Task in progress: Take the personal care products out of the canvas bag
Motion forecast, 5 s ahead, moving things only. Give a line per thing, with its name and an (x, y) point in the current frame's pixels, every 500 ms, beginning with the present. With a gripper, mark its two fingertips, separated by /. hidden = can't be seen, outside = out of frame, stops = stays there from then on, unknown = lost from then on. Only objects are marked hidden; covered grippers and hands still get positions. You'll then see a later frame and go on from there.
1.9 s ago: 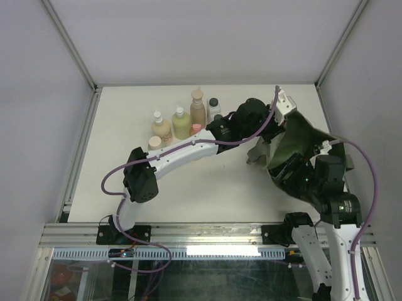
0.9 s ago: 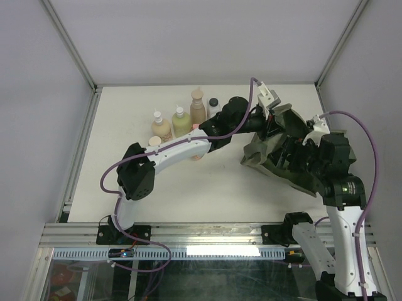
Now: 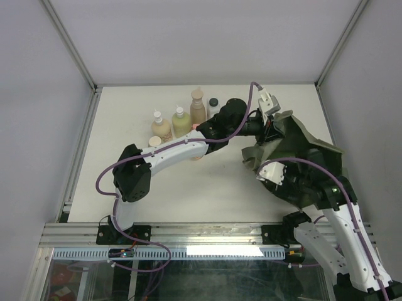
olive canvas bag: (295, 158) (295, 157) (295, 157) (294, 160) (294, 164) (293, 164) (293, 167) (292, 170) (292, 172) (289, 167) (288, 164)
robot's left gripper: (285, 134)/(286, 135) (283, 137)/(283, 137) (282, 136)/(282, 136) (282, 136)/(282, 137) (289, 139)/(289, 139) (291, 141)/(291, 141) (292, 138)/(292, 139) (290, 138)/(290, 138) (290, 139)/(291, 140) (290, 139)/(290, 139) (285, 131)/(286, 132)
robot's right gripper: (284, 188)/(288, 173) (281, 174)/(290, 157) (280, 170)/(289, 152) (282, 179)/(291, 161) (286, 175)/(293, 156) (286, 170)/(293, 154) (287, 170)/(293, 158) (284, 173)/(286, 167) (277, 183)/(285, 164) (276, 175)/(282, 160) (275, 170)/(282, 153)

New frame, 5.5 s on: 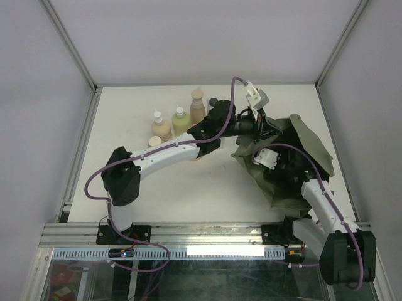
olive canvas bag: (287, 162) (289, 156) (290, 150) (293, 154) (289, 159) stops
robot's left gripper: (281, 130)/(282, 130) (276, 120)/(276, 120) (271, 115)/(272, 115) (279, 122)/(279, 122) (285, 125)/(285, 126) (288, 129)/(288, 129) (286, 128)/(286, 128) (280, 127)/(280, 127) stops
robot's right gripper: (278, 173)/(286, 156) (279, 175)/(287, 157) (287, 156)/(287, 156) (277, 167)/(282, 157) (275, 174)/(282, 158) (280, 166)/(287, 151) (280, 161)/(284, 152) (279, 165)/(284, 155) (279, 156)/(279, 156) (272, 165)/(275, 159) (277, 170)/(281, 159)

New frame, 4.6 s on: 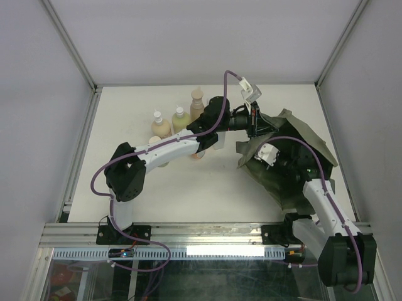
olive canvas bag: (288, 160) (288, 161) (288, 160) (287, 158) (287, 155) (287, 154) (288, 154) (288, 153) (288, 153) stops
robot's left gripper: (279, 129)/(279, 129) (279, 129)/(279, 129) (280, 130)/(280, 131) (279, 130)/(280, 131) (277, 122)/(277, 123) stops
robot's right gripper: (272, 165)/(275, 159) (277, 170)/(281, 159) (285, 173)/(289, 158) (284, 167)/(287, 154) (281, 170)/(287, 158) (282, 171)/(286, 158) (283, 168)/(287, 154) (284, 172)/(291, 159) (279, 171)/(288, 160) stops

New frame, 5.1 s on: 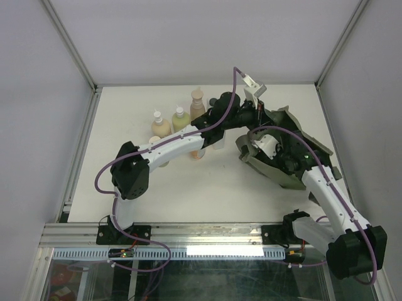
olive canvas bag: (286, 150) (285, 154) (283, 161) (283, 162) (280, 163) (279, 161) (278, 158) (279, 154) (278, 148) (277, 143) (278, 138)
green bottle with beige pump cap: hidden hidden hidden hidden hidden hidden hidden hidden (266, 156) (269, 147) (278, 132)
robot's left gripper: (277, 123)/(277, 123) (278, 129)/(278, 129) (281, 133)/(281, 134) (281, 133)/(282, 133) (281, 134)/(282, 134) (278, 131)/(278, 131) (278, 129)/(279, 129) (277, 126)/(277, 126) (276, 119)/(277, 120) (277, 113)/(278, 113) (275, 108)/(276, 108)
robot's right gripper: (280, 172)/(287, 163) (272, 178)/(285, 160) (269, 183)/(283, 167) (268, 171)/(280, 153) (273, 167)/(285, 149) (275, 155)/(281, 147) (274, 164)/(281, 152) (273, 166)/(280, 153) (267, 166)/(276, 154) (270, 161)/(282, 150) (273, 146)/(288, 137)

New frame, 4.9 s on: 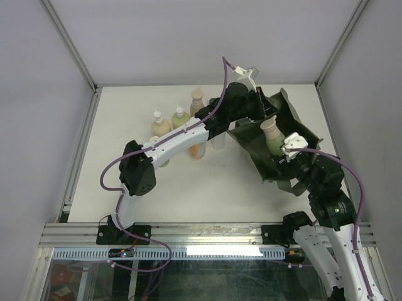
olive canvas bag: (276, 139) (283, 135) (286, 129) stops
green bottle with beige pump cap: (274, 138) (287, 116) (285, 105) (264, 100) (218, 117) (182, 160) (174, 164) (174, 164) (174, 163) (177, 166) (177, 169)
robot's left gripper: (276, 109)/(276, 109) (271, 105)/(279, 105) (261, 97)/(280, 101) (217, 75)/(240, 81) (166, 76)/(190, 80) (154, 86)/(180, 87) (150, 138)/(175, 132) (151, 157)/(174, 146) (163, 157)/(173, 152) (170, 159)/(180, 157) (174, 157)/(183, 155)
robot's right gripper: (272, 153)/(286, 143) (279, 128)/(295, 122) (278, 117)/(295, 110) (261, 100)/(276, 89) (218, 125)/(223, 111) (183, 170)/(184, 156) (174, 172)/(176, 159) (174, 173)/(176, 159) (174, 172)/(176, 159) (176, 179)/(179, 157) (195, 191)/(198, 167)

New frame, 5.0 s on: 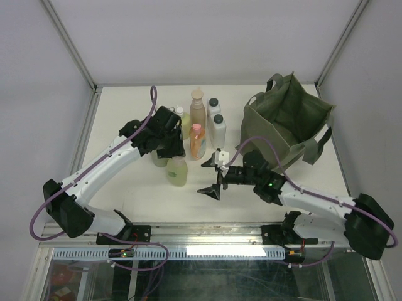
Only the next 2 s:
robot's left gripper: (174, 156)/(183, 155) (172, 156)/(176, 155) (158, 157)/(175, 154) (137, 76)/(166, 76) (134, 74)/(164, 74)
robot's right gripper: (197, 190)/(200, 166) (213, 160)/(230, 141) (217, 153)/(237, 139) (265, 96)/(296, 94) (287, 92)/(320, 92)

